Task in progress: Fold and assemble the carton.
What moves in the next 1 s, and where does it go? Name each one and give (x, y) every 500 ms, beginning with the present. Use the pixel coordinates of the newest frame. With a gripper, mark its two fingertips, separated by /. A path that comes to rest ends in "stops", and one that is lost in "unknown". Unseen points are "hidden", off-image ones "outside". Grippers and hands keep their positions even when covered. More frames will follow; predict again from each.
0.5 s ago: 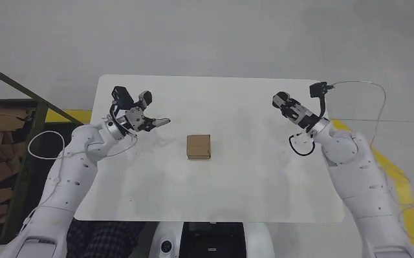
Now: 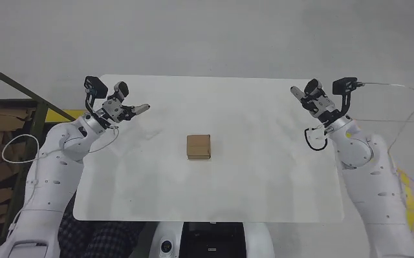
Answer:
robot's left gripper: (126, 84)/(150, 107) (115, 84)/(140, 105) (115, 84)/(140, 105)
robot's right gripper: (291, 89)/(309, 83) (293, 92)/(319, 82) (293, 92)/(320, 82)

